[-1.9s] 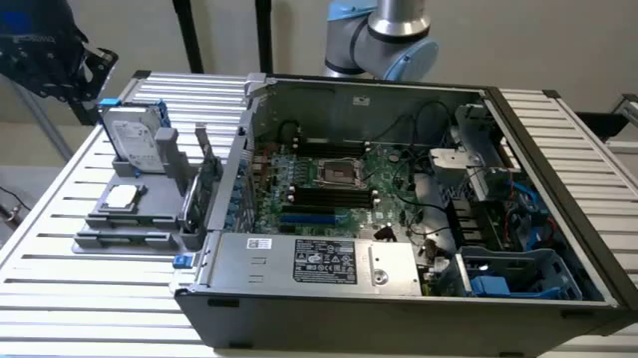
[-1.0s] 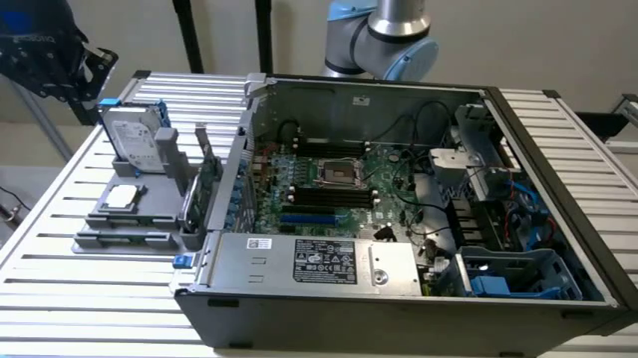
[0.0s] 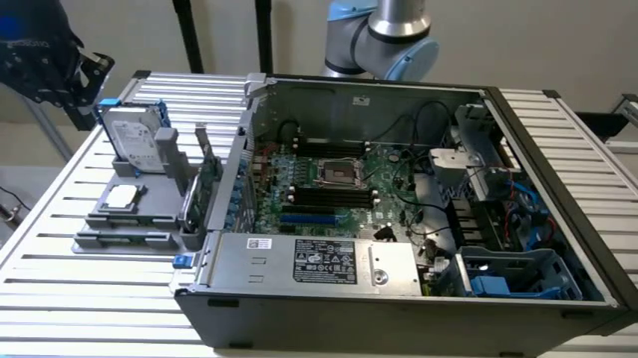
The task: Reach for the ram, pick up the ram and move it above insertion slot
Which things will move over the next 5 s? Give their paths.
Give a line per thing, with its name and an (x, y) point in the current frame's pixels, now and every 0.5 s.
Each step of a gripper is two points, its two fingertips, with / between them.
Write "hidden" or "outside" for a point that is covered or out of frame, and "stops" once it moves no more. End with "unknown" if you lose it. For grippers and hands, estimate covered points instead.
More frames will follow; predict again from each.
gripper: (89, 125)/(89, 125) (84, 132)/(84, 132) (79, 140)/(79, 140) (76, 147)/(76, 147) (76, 149)/(76, 149) (78, 149)/(77, 149) (78, 150)/(77, 150) (79, 152)/(78, 152) (79, 154)/(79, 154) stops

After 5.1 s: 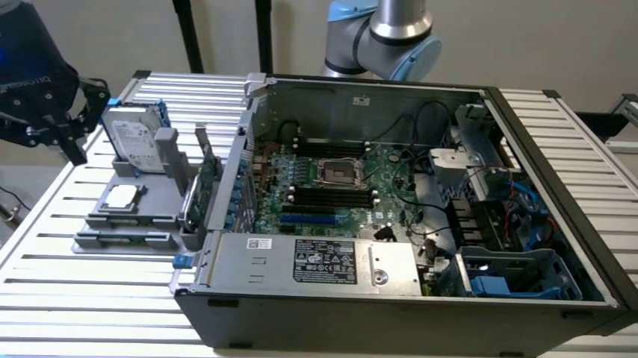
gripper: (81, 159)/(80, 159) (81, 160)/(80, 161) (81, 162)/(81, 162) (82, 164)/(81, 164) (82, 165)/(81, 165) (82, 166)/(81, 167) (82, 168)/(82, 168) (82, 169)/(82, 169) stops

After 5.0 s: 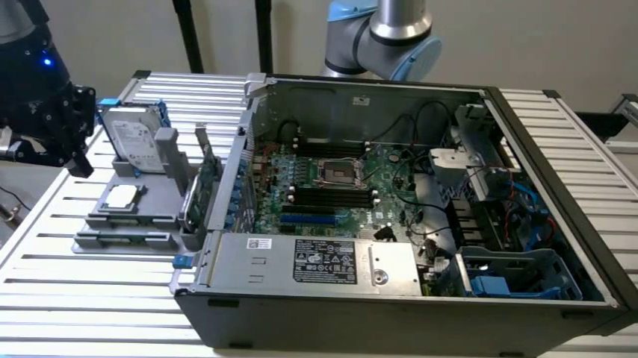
gripper: (83, 173)/(83, 173) (84, 174)/(83, 175) (85, 176)/(84, 176) (88, 178)/(88, 179) (91, 179)/(90, 180) (91, 179)/(91, 179) (92, 177)/(90, 182) (97, 174)/(89, 189) (101, 179)/(93, 194) (104, 183)/(97, 199) (109, 188)/(102, 203)

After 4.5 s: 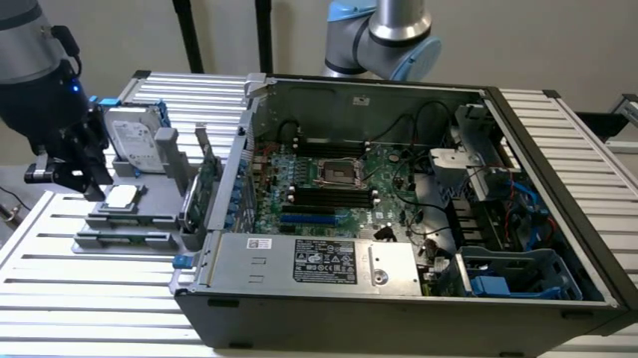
gripper: (104, 183)/(97, 199) (109, 188)/(102, 203) (112, 192)/(105, 208) (114, 197)/(108, 212) (117, 201)/(111, 216) (119, 205)/(113, 220) (122, 209)/(116, 224) (124, 213)/(118, 227) (126, 216)/(120, 231) (127, 220)/(122, 234) (129, 223)/(123, 238)

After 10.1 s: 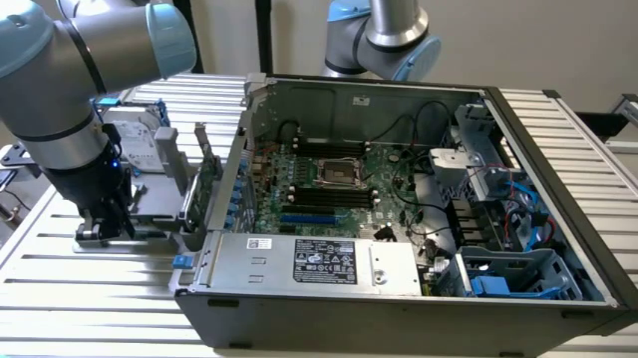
green RAM stick: (123, 237) (120, 229) (117, 221) (114, 214) (113, 206) (115, 195) (119, 183) (125, 171) (135, 162) (146, 153) (160, 147)
gripper: (127, 236)/(126, 238) (124, 231)/(123, 233) (120, 224)/(119, 226) (117, 214)/(116, 217) (117, 205)/(116, 207) (120, 194)/(119, 196) (125, 182)/(124, 184) (131, 169)/(130, 172) (139, 156)/(138, 158) (153, 149)/(152, 151) (169, 144)/(169, 147)

